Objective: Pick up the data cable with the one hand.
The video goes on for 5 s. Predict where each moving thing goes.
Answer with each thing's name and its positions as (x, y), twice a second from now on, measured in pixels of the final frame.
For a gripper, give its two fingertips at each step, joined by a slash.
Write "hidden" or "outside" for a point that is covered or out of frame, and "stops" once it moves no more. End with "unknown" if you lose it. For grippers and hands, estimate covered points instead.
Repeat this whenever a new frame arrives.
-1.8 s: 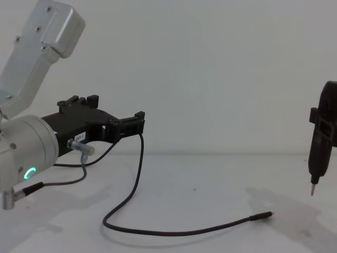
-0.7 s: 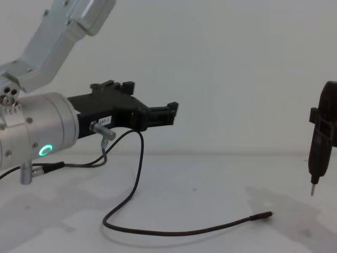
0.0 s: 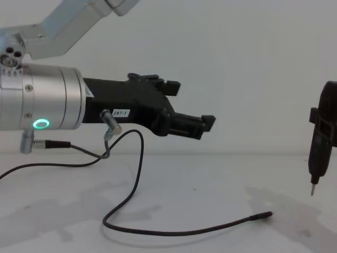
black data cable: (136, 193) (136, 193) (136, 193) (136, 193) (136, 193) (136, 193) (136, 192) (135, 188) (135, 184) (137, 179) (139, 174)
black electric screwdriver: (323, 133) (323, 133) (323, 133) (323, 133) (323, 133) (323, 133) (323, 133) (323, 133) (323, 133) (324, 126) (326, 117)
left gripper: (178, 86)/(213, 120) (196, 100)/(218, 146) (196, 126)/(211, 177) (197, 151)/(213, 202) (205, 167)/(221, 218) (207, 177)/(224, 226) (209, 185)/(225, 230) (211, 194)/(221, 222) (213, 203)/(216, 213) (217, 193)/(220, 200) (223, 178)/(225, 185)
right gripper: (313, 115)/(321, 122) (313, 115)/(321, 122) (313, 115)/(321, 122) (313, 115)/(321, 122) (313, 115)/(321, 122) (313, 115)/(321, 122) (313, 115)/(321, 122) (313, 115)/(321, 122) (313, 115)/(321, 122) (315, 106)/(324, 113) (318, 95)/(327, 102)

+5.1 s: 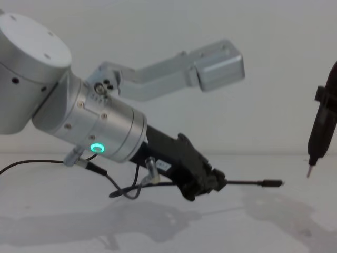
black data cable: (140, 173) (144, 160) (146, 155) stops
black electric screwdriver: (326, 115) (326, 87) (332, 77) (332, 84) (329, 86) (324, 83) (324, 84) (327, 85) (328, 86) (328, 88) (329, 89)
left gripper: (224, 176)/(226, 182) (230, 149)/(232, 155) (232, 140)/(234, 147) (233, 138)/(235, 145) stops
right gripper: (318, 93)/(328, 100) (327, 54)/(336, 61) outside outside (331, 51)/(336, 56) (328, 49)/(336, 56) (326, 51)/(336, 57) (328, 51)/(336, 56) (329, 51)/(336, 57) (329, 53)/(336, 59) (329, 55)/(336, 61)

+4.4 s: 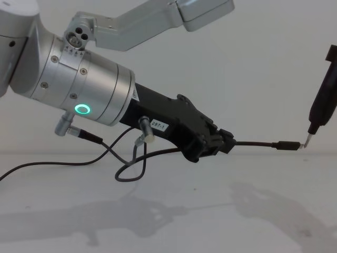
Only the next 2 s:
right gripper: (329, 53)/(336, 59) (330, 55)/(336, 61) (326, 56)/(335, 61) (323, 56)/(333, 60) (321, 56)/(332, 60)

